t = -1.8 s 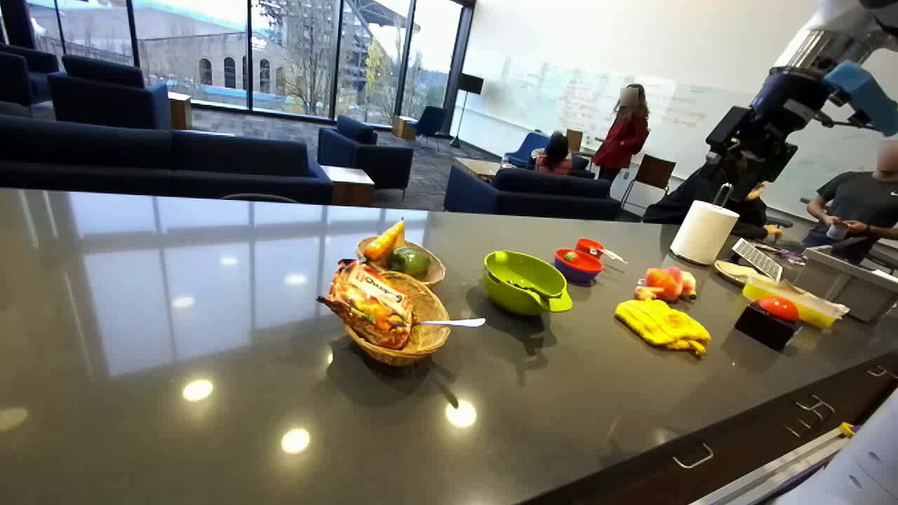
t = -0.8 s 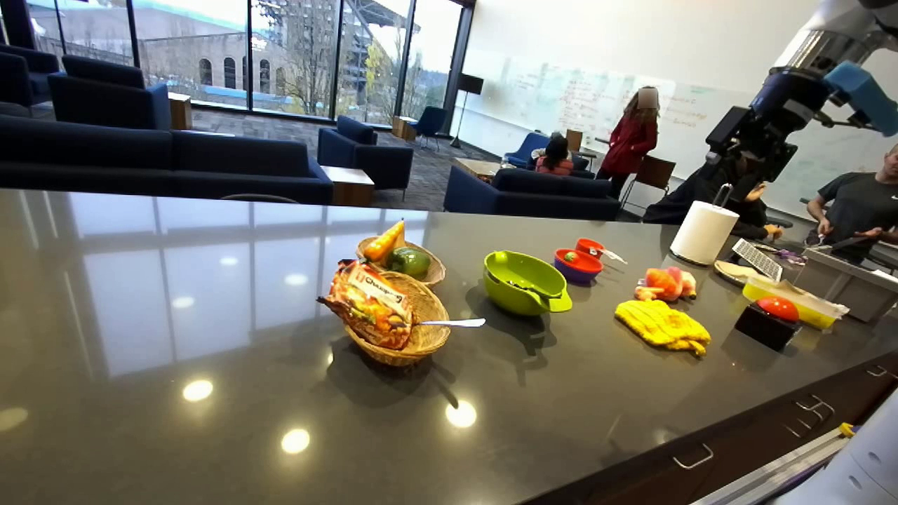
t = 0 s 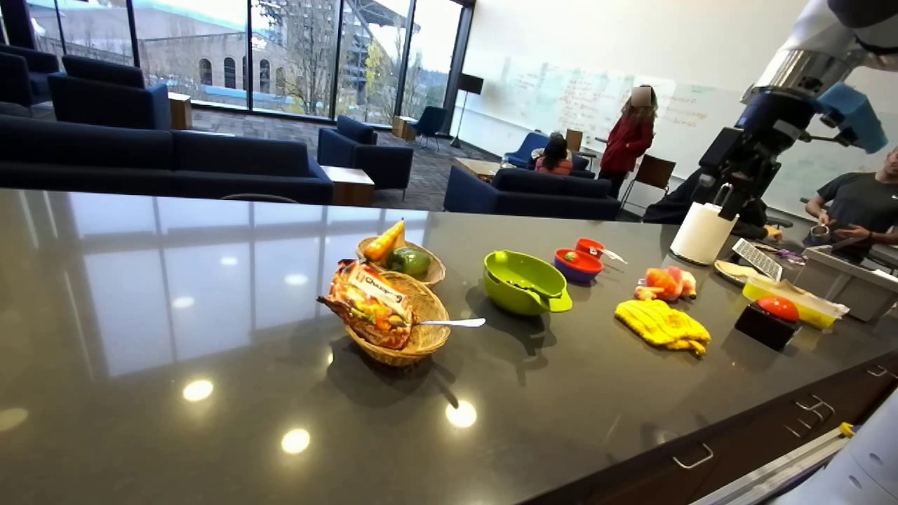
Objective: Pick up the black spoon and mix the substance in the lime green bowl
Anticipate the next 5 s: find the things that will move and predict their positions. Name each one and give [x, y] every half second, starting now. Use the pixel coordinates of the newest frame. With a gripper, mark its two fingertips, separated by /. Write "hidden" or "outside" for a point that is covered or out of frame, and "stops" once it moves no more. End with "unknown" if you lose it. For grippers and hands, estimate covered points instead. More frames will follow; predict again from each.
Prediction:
gripper: [722, 219]/[697, 205] [688, 236]/[680, 233] [627, 230]/[624, 239] [574, 231]/[571, 251] [570, 248]/[568, 272] [569, 247]/[568, 272] [567, 249]/[567, 274] [559, 255]/[563, 282] [551, 268]/[556, 299] [564, 276]/[572, 311] [566, 283]/[574, 320]

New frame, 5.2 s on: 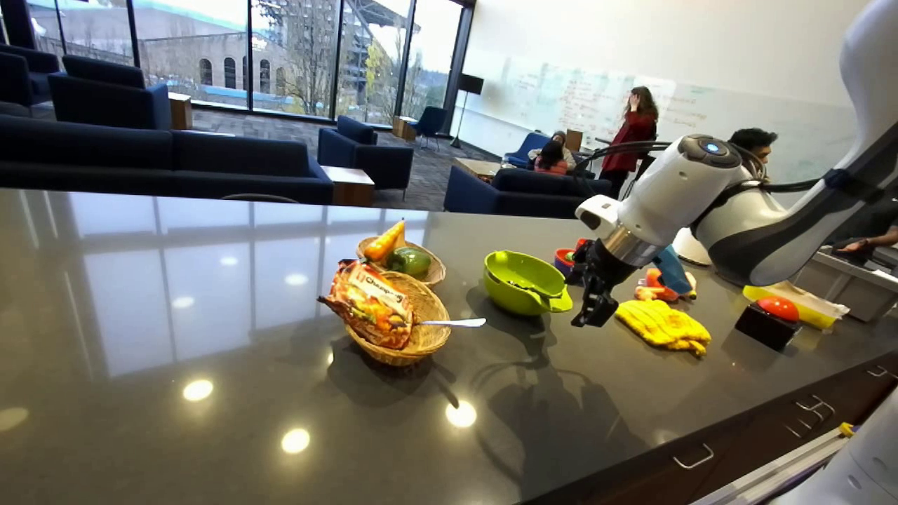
gripper: [567, 285]/[575, 323] [568, 285]/[575, 324] [564, 273]/[570, 312] [558, 267]/[562, 305] [552, 267]/[556, 304] [548, 271]/[552, 307] [548, 274]/[551, 307] [547, 286]/[549, 298] [546, 285]/[547, 288] stops

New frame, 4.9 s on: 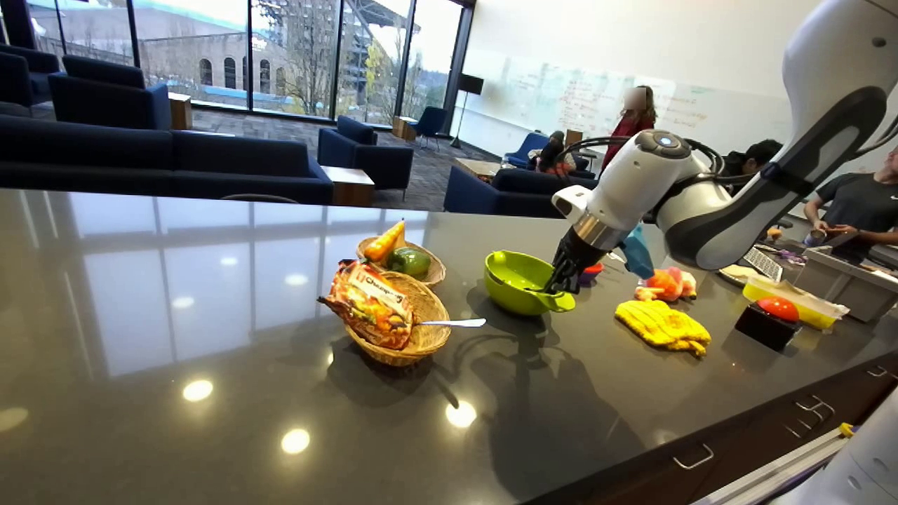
black spoon: [540, 290] [539, 283] [537, 281] [539, 278] [544, 279] [542, 276] [538, 272] stops
gripper: [548, 289]/[548, 292] [548, 280]/[548, 282] [550, 276]/[550, 278] [555, 270]/[555, 273] [560, 273]/[560, 275] [559, 267]/[558, 269] [557, 263]/[557, 265] [553, 253]/[553, 255] stops

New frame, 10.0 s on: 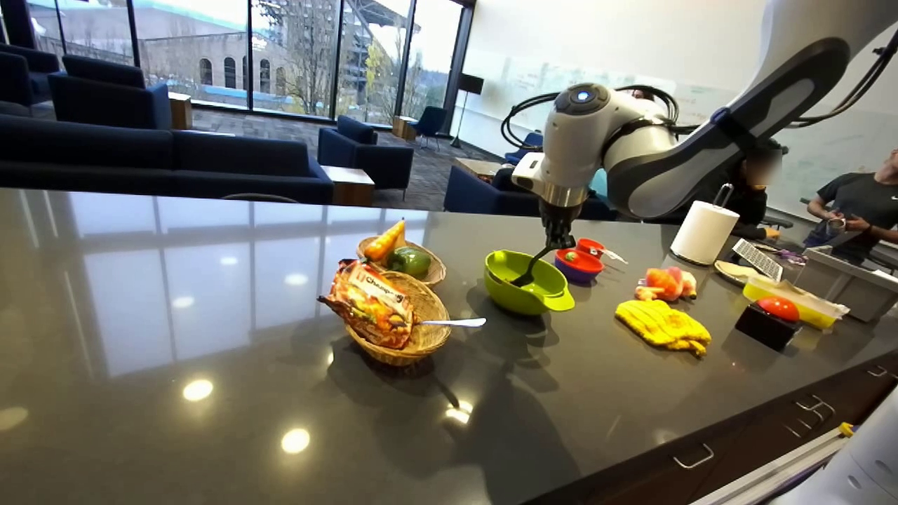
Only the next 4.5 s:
black spoon: [533, 267] [538, 272] [532, 269] [519, 261] [522, 262] [532, 269] [537, 276] [537, 281] [537, 286] [537, 289]
gripper: [550, 246]/[551, 248] [556, 253]/[557, 255] [546, 251]/[548, 253] [530, 240]/[531, 242] [534, 237]/[535, 239] [548, 248]/[550, 250] [557, 256]/[562, 263] [548, 250]/[563, 275] [551, 237]/[563, 269] [577, 241]/[576, 268]

